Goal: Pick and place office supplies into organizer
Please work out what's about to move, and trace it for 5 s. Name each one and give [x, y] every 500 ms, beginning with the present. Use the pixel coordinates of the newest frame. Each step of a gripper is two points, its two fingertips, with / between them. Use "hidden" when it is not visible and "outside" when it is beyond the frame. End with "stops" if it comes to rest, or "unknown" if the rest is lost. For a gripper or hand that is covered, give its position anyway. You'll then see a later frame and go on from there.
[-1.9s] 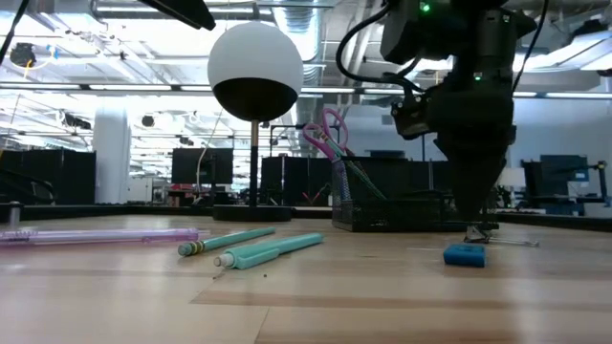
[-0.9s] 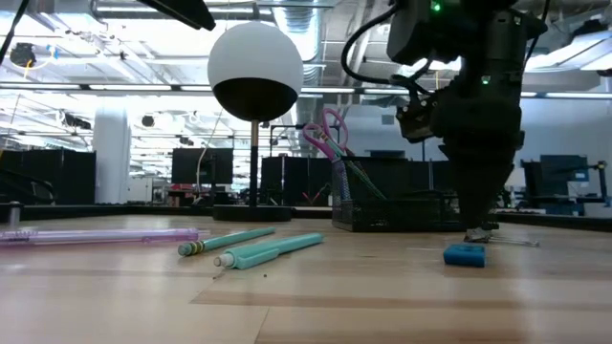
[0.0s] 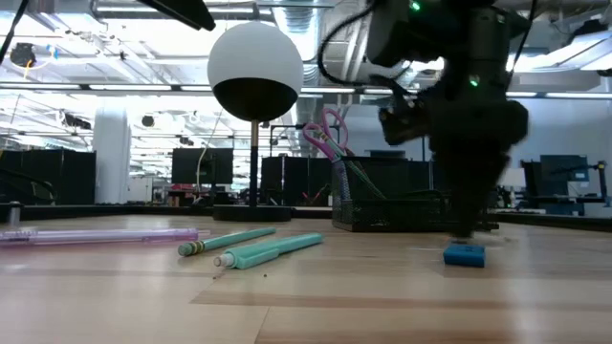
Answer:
metal binder clip: [475, 236] [437, 208] [398, 180] [382, 190] [374, 208] [372, 219] stops
robot's left gripper: [202, 27]/[212, 29] [201, 28]/[213, 28] [200, 29]/[211, 30] [198, 34]/[208, 35] [196, 37]/[205, 37] [187, 67]/[197, 67] [182, 103]/[187, 111] [145, 64]/[151, 55] [137, 160]/[133, 140] [126, 232]/[121, 230] [77, 246]/[69, 246]
robot's right gripper: [458, 235]/[457, 233] [385, 172]/[392, 169] [379, 175]/[384, 170] [367, 176]/[368, 171] [363, 176]/[364, 170] [352, 142]/[354, 143] outside outside/[350, 4] [334, 17]/[337, 27] stops

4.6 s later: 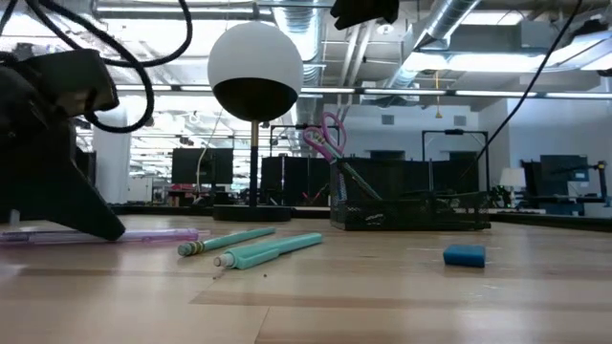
translucent purple pen: [99, 236] [99, 236] [99, 236] [99, 236] [99, 235] [109, 219] [178, 149] [247, 78] [308, 89] [333, 136] [348, 172]
robot's left gripper: [121, 237]/[117, 238] [57, 246]/[44, 244] [52, 250]/[40, 252] [83, 253]/[78, 260] [94, 255]/[95, 261] [104, 247]/[105, 247] [160, 188]/[161, 188] [255, 81]/[256, 81] [311, 91]/[311, 91] [335, 139]/[335, 140] [338, 154]/[339, 155]
robot's right gripper: [333, 17]/[336, 28] [333, 17]/[336, 28] [333, 17]/[336, 27] [333, 17]/[336, 27] [333, 17]/[336, 27] [332, 16]/[335, 26] [336, 15]/[338, 25] [375, 23]/[377, 31] [449, 13]/[454, 17] [477, 22]/[479, 26] [481, 34]/[484, 37]

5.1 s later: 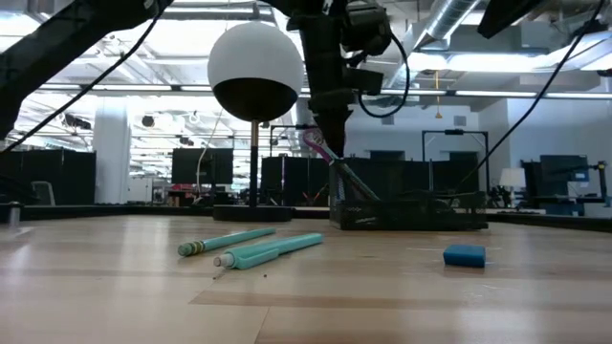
green pencil: [227, 241] [227, 241] [227, 241] [227, 241] [227, 241] [227, 241] [222, 239] [214, 237] [207, 234] stops
robot's left gripper: [339, 153]/[339, 154] [317, 60]/[320, 56] outside [204, 114]/[214, 107] [212, 189]/[223, 182] [266, 185]/[273, 175] [225, 241]/[232, 238] [212, 153]/[215, 152] [144, 149]/[143, 142] [139, 224]/[135, 229] [144, 235]/[143, 239]
robot's right gripper: [480, 34]/[484, 37] [471, 30]/[476, 34] [442, 70]/[446, 75] [417, 53]/[421, 61] [401, 74]/[407, 78] [398, 80]/[404, 84] stops

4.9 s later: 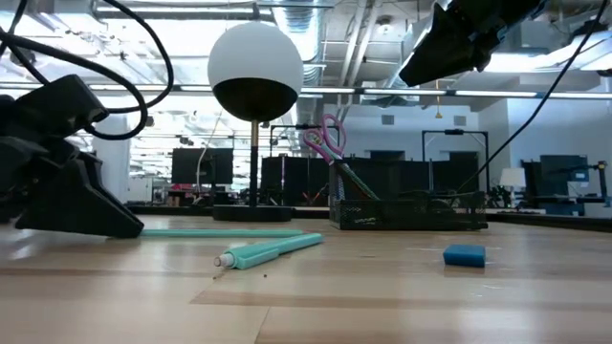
green pencil: [204, 233] [207, 233] [207, 233] [211, 232] [207, 230] [212, 230] [216, 229] [218, 225] [226, 215] [228, 227] [228, 230]
robot's left gripper: [141, 232]/[139, 236] [165, 238]/[163, 242] [167, 239]/[163, 243] [185, 236]/[182, 239] [161, 236]/[158, 239] [173, 245]/[170, 248] [185, 245]/[183, 247] [195, 241]/[195, 241] [204, 201]/[204, 201] [241, 96]/[241, 96] [188, 166]/[188, 166]
robot's right gripper: [401, 79]/[406, 84] [401, 79]/[406, 84] [371, 65]/[377, 67] [339, 33]/[346, 39] [334, 51]/[341, 56] [332, 39]/[338, 46] [332, 38]/[338, 45] [332, 39]/[338, 45] [330, 31]/[335, 39] outside/[337, 10] [345, 2]/[346, 12]

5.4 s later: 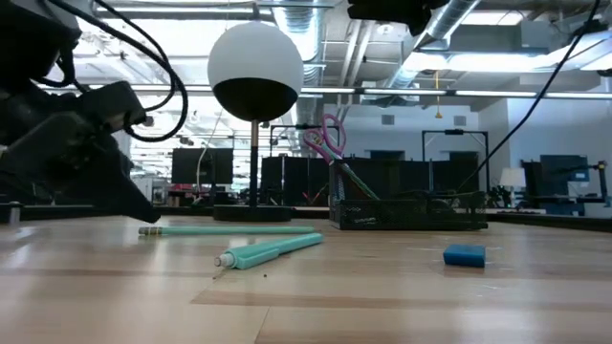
green pencil: [228, 230] [228, 230] [228, 230] [228, 230] [228, 230] [228, 230] [229, 228] [276, 171] [270, 42] [324, 121] [339, 147]
robot's left gripper: [158, 218]/[158, 218] [177, 206]/[175, 206] [168, 221]/[167, 224] [178, 246]/[180, 250] [179, 246]/[181, 251] [179, 247]/[182, 251] [201, 239]/[201, 239] [245, 164]/[245, 164] [265, 39]/[266, 39] [308, 101]/[308, 101] [319, 99]/[319, 99]
robot's right gripper: [348, 1]/[348, 13] [348, 8]/[349, 21] [347, 7]/[348, 19] [347, 7]/[348, 19] [347, 7]/[348, 19] [347, 7]/[348, 20] [352, 18]/[352, 29] [351, 16]/[352, 27] [389, 29]/[384, 42] [441, 44]/[433, 60] [397, 55]/[399, 62]

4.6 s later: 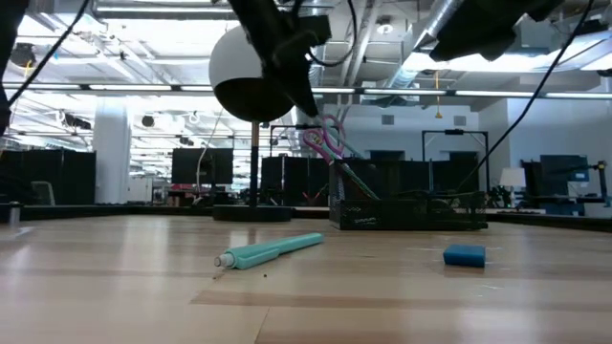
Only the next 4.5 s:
green pencil: [335, 137] [340, 150] [346, 164] [352, 178] [354, 181] [354, 181] hidden hidden hidden hidden
robot's left gripper: [314, 112]/[314, 112] [319, 98]/[320, 98] [318, 114]/[318, 114] [335, 129]/[335, 130] [306, 111]/[306, 109] [251, 47]/[253, 44] [248, 115]/[255, 108] [221, 120]/[227, 112] [166, 112]/[173, 103] [161, 116]/[166, 110]
robot's right gripper: [440, 43]/[433, 58] [391, 59]/[396, 63] [390, 69]/[399, 66] [387, 86]/[397, 83] [384, 107]/[393, 104] [348, 65]/[341, 73] [348, 153]/[334, 160] [320, 172]/[295, 171] [306, 198]/[278, 195] [306, 205]/[282, 203]

